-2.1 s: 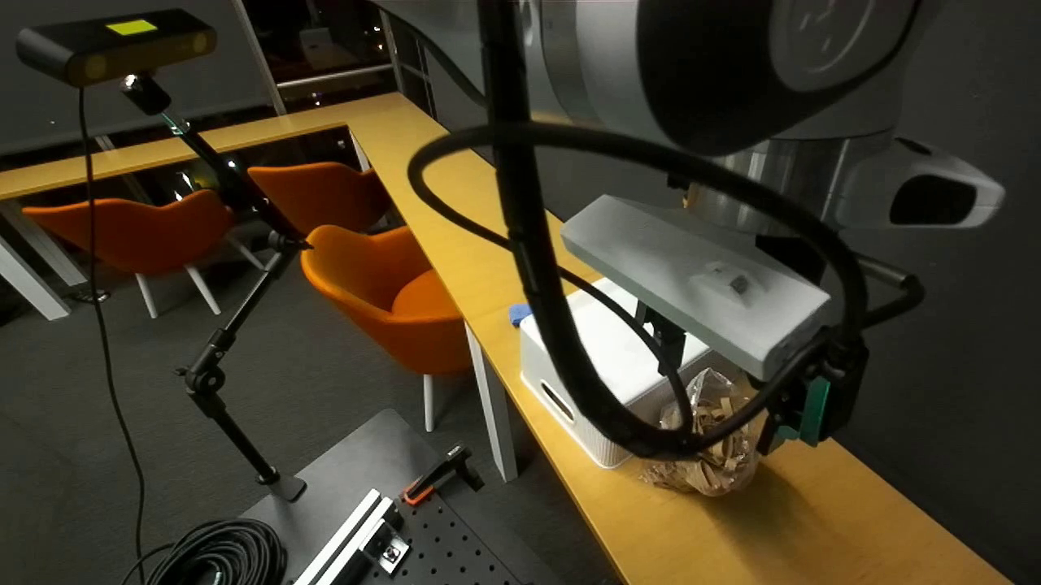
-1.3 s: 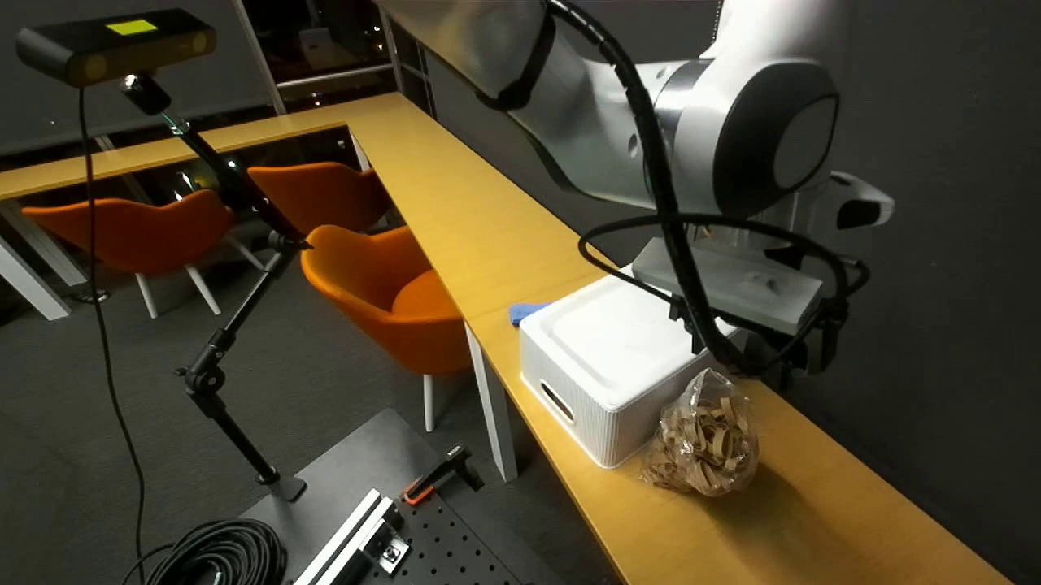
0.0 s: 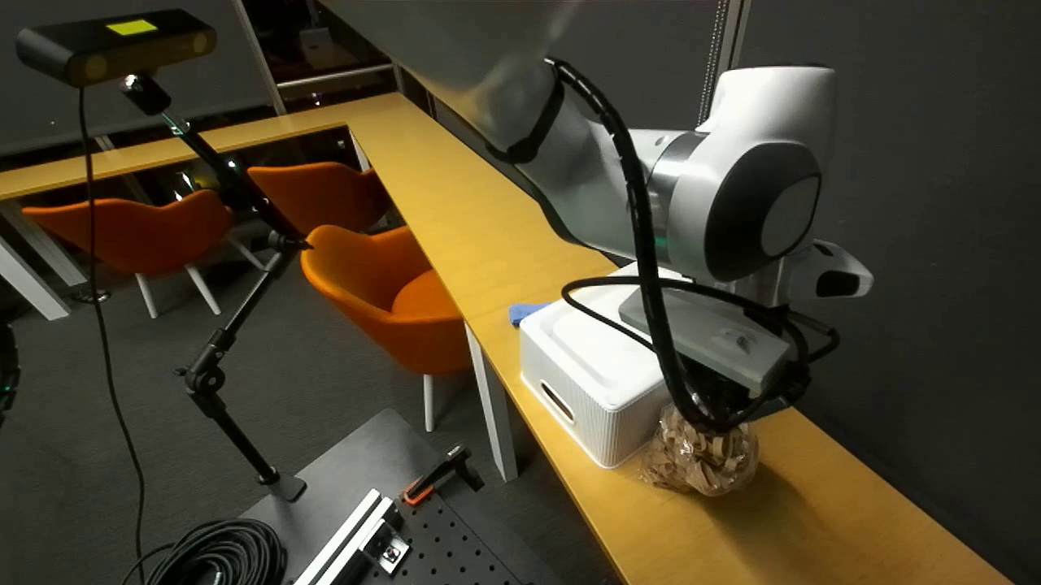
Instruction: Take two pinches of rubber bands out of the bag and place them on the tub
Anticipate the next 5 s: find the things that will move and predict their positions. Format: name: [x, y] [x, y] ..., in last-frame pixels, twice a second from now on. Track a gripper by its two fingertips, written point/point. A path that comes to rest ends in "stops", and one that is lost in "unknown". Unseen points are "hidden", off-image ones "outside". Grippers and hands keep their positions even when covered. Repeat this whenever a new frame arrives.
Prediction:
gripper: [728, 432]/[715, 425] [726, 454]/[726, 454] [723, 455]/[722, 455] [729, 458]/[729, 458] [723, 438]/[722, 437] [723, 435]/[721, 435] [730, 435]/[700, 422] [733, 445]/[678, 416] [731, 451]/[687, 426] [717, 442]/[704, 435] [721, 443]/[716, 440]

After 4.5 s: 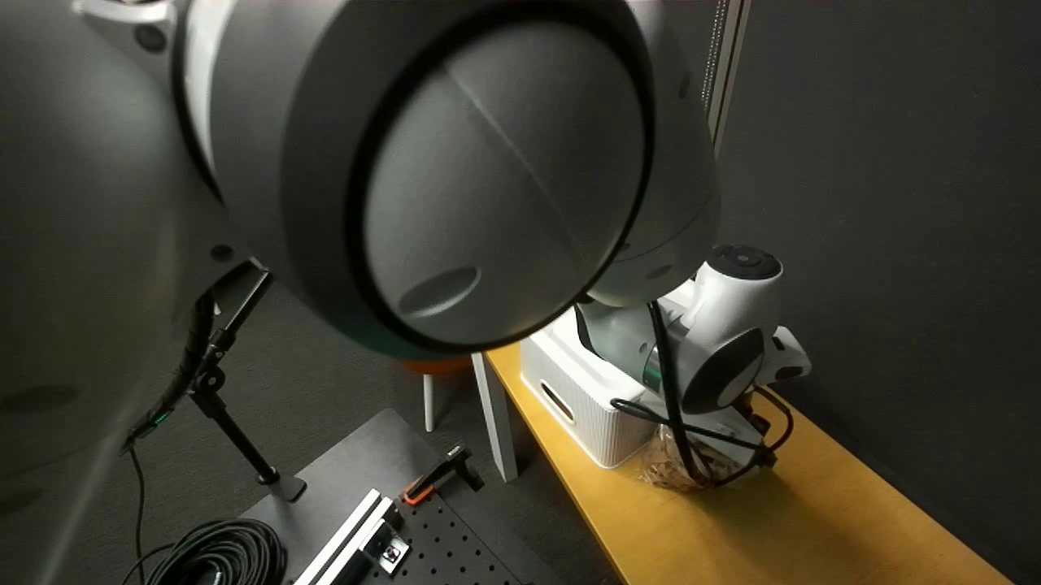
clump of tan rubber bands: hidden hidden [699, 431] [700, 376] [694, 323] [677, 310] [669, 318] [670, 328] stops
gripper: [716, 442]/[705, 435] [721, 444]/[716, 441] [718, 434]/[713, 431] [708, 382]/[702, 379] [708, 317]/[702, 315] [687, 310]/[682, 309] [680, 307]/[670, 305] [705, 293]/[666, 287] [730, 297]/[674, 286] [722, 317]/[685, 307] [710, 343]/[707, 342]

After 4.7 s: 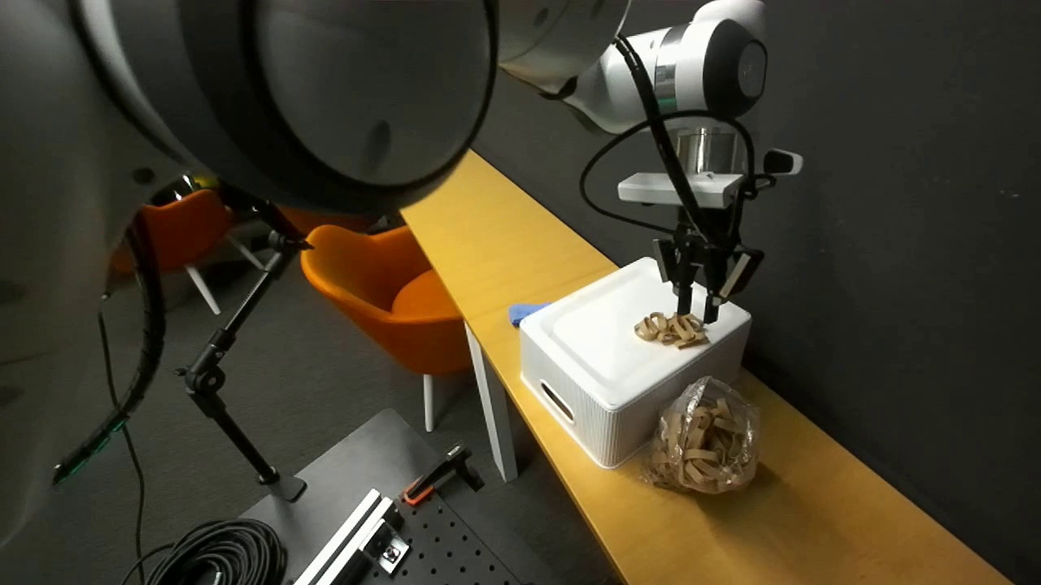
clump of tan rubber bands: [701, 452] [701, 452] [701, 452] [701, 452] [701, 452] [701, 452] hidden hidden hidden hidden [709, 427]
gripper: [712, 322]/[686, 315] [718, 363]/[717, 363] [732, 439]/[731, 439] [727, 426]/[727, 426] [717, 422]/[716, 422] [720, 432]/[695, 423] [738, 463]/[686, 440] [728, 470]/[694, 454] [712, 463]/[708, 461] [720, 453]/[716, 451] [730, 424]/[726, 421]

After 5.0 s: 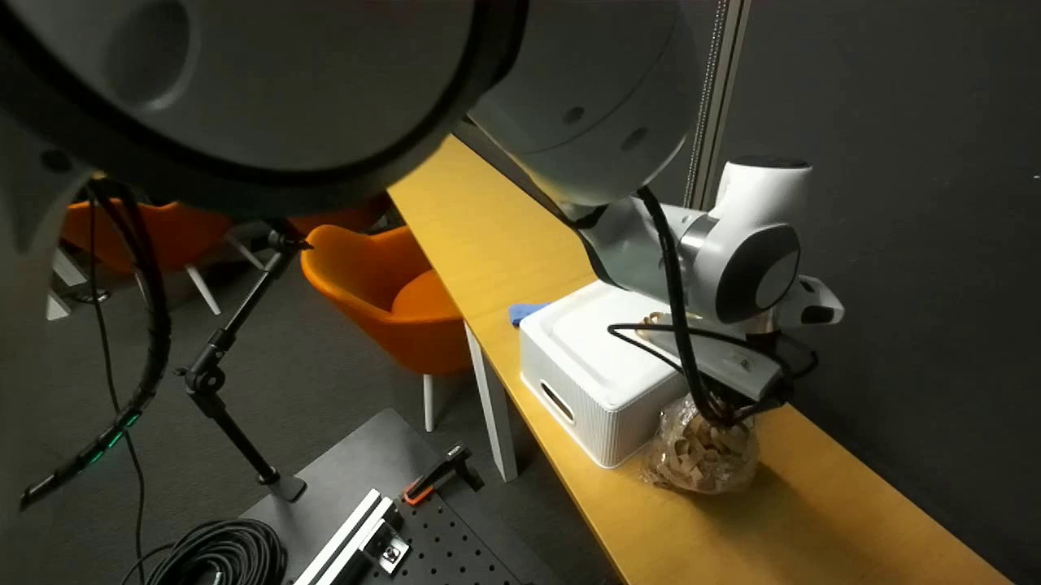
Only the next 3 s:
clump of tan rubber bands: [709, 427] [702, 347] [678, 336] [654, 331] [631, 346] stops
gripper: [730, 424]/[726, 421] [707, 346]/[703, 344] [666, 325]/[662, 324] [648, 332]/[644, 330] [653, 325]/[625, 318] [672, 315]/[623, 304] [685, 314]/[634, 305]

